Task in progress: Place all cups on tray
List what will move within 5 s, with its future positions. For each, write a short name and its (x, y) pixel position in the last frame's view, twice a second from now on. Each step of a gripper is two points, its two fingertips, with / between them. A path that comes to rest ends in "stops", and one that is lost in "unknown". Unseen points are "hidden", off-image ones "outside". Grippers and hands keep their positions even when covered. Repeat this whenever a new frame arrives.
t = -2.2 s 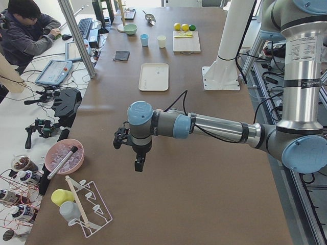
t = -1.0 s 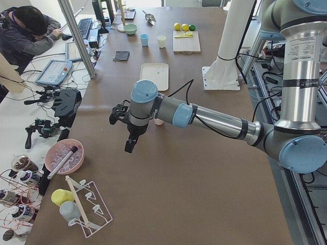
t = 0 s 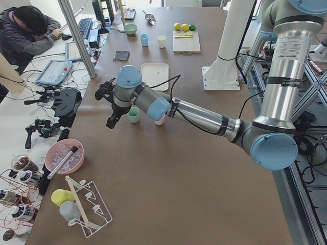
green cup: (134, 115) (134, 115) (134, 115) (134, 112) (133, 108) (136, 100) (140, 91) (144, 83) stops
robot's left gripper: (112, 125)/(123, 112) (117, 115)/(126, 104) (122, 118)/(128, 108) (129, 119)/(132, 112) (131, 115)/(132, 114) (130, 96)/(130, 96) (138, 85)/(139, 85) (143, 85)/(143, 85) (138, 84)/(141, 78) (130, 83)/(135, 73) (125, 85)/(132, 75)
robot's right gripper: (150, 6)/(149, 2) (146, 18)/(146, 13) (145, 22)/(145, 17) (145, 23)/(146, 18) (145, 23)/(146, 18) (146, 24)/(146, 19) (146, 25)/(146, 20) (146, 25)/(146, 20) (145, 28)/(145, 23) (144, 32)/(145, 28) (147, 37)/(147, 33)

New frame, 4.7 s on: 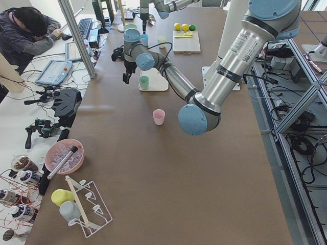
pink cup: (159, 117) (159, 117) (159, 117) (159, 117) (159, 117) (159, 117) (159, 117) (159, 117) (158, 110) (156, 98) (156, 91)
blue cup: (145, 40) (147, 40) (144, 41) (142, 45) (144, 55) (145, 59) (146, 63) stops
robot's left gripper: (127, 83)/(134, 74) (124, 85)/(131, 75) (121, 91)/(128, 81) (125, 111)/(133, 100) (131, 119)/(138, 108) (132, 119)/(139, 108) (143, 125)/(148, 113) (154, 126)/(158, 115) (159, 123)/(160, 119) (157, 107)/(157, 106) (155, 88)/(155, 88)
robot's right gripper: (145, 34)/(145, 30) (148, 38)/(148, 36) (145, 39)/(145, 38) (142, 42)/(142, 42) (146, 55)/(147, 55) (147, 60)/(148, 59) (141, 51)/(144, 47) (142, 35)/(144, 30) (144, 27)/(145, 22) (150, 26)/(151, 20) (154, 26)/(155, 21)

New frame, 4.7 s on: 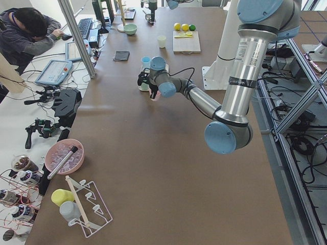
pink cup: (155, 94) (157, 89) (159, 85) (161, 81) (161, 81) (161, 81) (161, 81) (161, 81) (161, 81) (161, 81) hidden
cream cup: (161, 41) hidden hidden hidden hidden hidden hidden hidden (162, 59) (163, 62) (163, 62)
robot's left gripper: (154, 100)/(154, 99) (157, 85)/(157, 85) (160, 82)/(160, 81) (157, 79)/(159, 73) (148, 74)/(152, 65) (148, 75)/(151, 66) (145, 77)/(149, 68) (138, 87)/(143, 78) (129, 100)/(136, 90) (128, 105)/(135, 95) (124, 130)/(132, 118)
robot's right gripper: (153, 26)/(153, 21) (155, 26)/(155, 21) (155, 27)/(156, 22) (158, 30)/(159, 25) (162, 37)/(163, 31) (164, 39)/(164, 37) (160, 41)/(160, 41) (159, 47)/(159, 47) (164, 56)/(164, 56) (161, 56)/(162, 53) (152, 44)/(155, 38)

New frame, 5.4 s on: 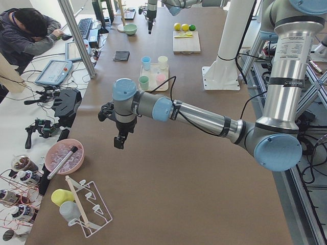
robot's left gripper: (121, 152)/(131, 137) (138, 178)/(145, 160) (148, 180)/(152, 161) (148, 175)/(152, 157) (153, 179)/(156, 160) stops
robot's right gripper: (150, 32)/(151, 26) (154, 14)/(153, 9) (164, 6)/(163, 1) (169, 5)/(168, 1) stops

